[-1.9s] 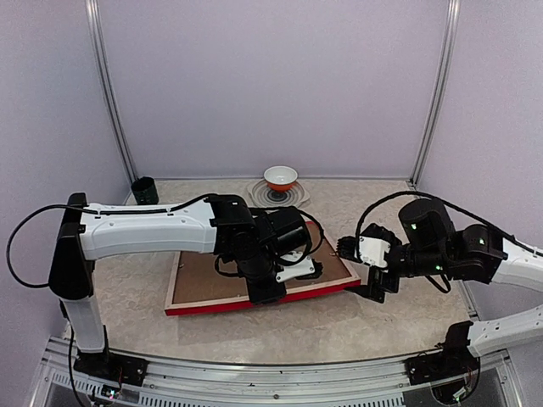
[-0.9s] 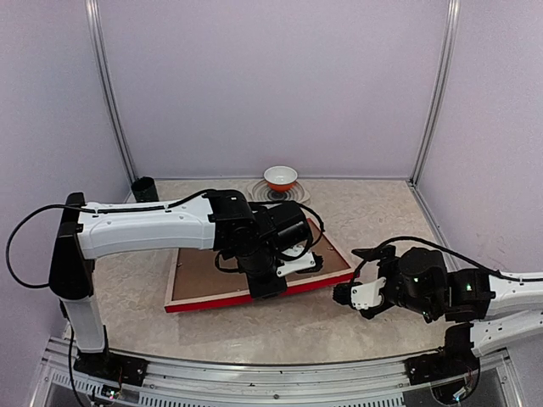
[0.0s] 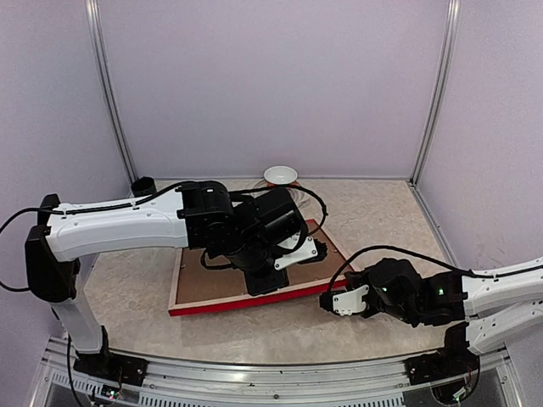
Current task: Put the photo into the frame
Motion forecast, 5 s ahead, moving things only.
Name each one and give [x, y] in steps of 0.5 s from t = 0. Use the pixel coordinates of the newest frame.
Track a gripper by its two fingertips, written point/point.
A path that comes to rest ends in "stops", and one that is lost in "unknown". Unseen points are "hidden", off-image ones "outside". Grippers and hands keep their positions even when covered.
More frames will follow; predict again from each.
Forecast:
red picture frame with cat photo: [255, 259] [253, 255] [256, 256] [259, 256] [260, 256] [261, 253] [269, 247] [275, 247] [277, 244] [265, 239] [253, 238]
robot's left gripper: [280, 281]/[280, 281] [267, 268]/[275, 299] [258, 263]/[268, 299] [254, 272]/[258, 294] [252, 276]/[253, 284] [254, 273]/[255, 282] [274, 245]/[276, 255] [289, 230]/[293, 240] [293, 213]/[299, 222] [278, 191]/[285, 196] [225, 185]/[233, 186]
robot's right gripper: [347, 282]/[347, 275] [346, 276]/[346, 268] [346, 273]/[347, 264] [348, 271]/[349, 263] [349, 272]/[350, 263] [350, 272]/[358, 237] [377, 215]/[409, 171] [403, 200]/[437, 158] [427, 183]/[461, 146] [404, 188]/[440, 152] [365, 197]/[403, 178]

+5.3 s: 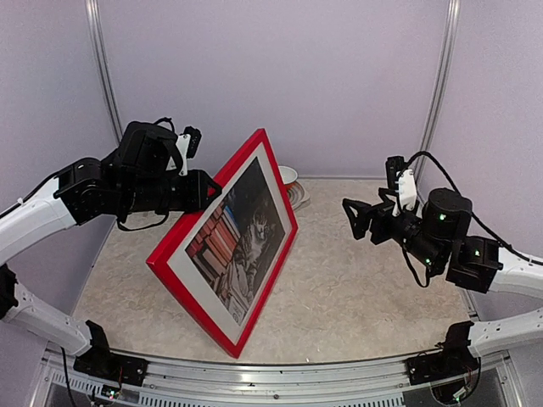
red picture frame with cat photo: [244, 241] [243, 247] [250, 249] [256, 253] [262, 257] [265, 262] [268, 272] [271, 281] [281, 275] stops
robot's left gripper: [212, 190]/[220, 190] [198, 205]/[205, 202] [196, 214]/[202, 210] [202, 224]/[208, 220] [206, 236]/[210, 232] [210, 242]/[214, 237] [204, 278]/[218, 272] [210, 292]/[225, 288] [223, 281]/[240, 276] [218, 279]/[247, 272] [199, 255]/[231, 248]
robot's right gripper: [345, 201]/[379, 191] [339, 208]/[370, 206] [327, 230]/[355, 229] [312, 257]/[335, 262] [304, 265]/[326, 271] [302, 266]/[323, 272] [304, 266]/[325, 272] [310, 268]/[331, 274] [318, 262]/[342, 267] [318, 256]/[341, 261] [332, 237]/[358, 237]

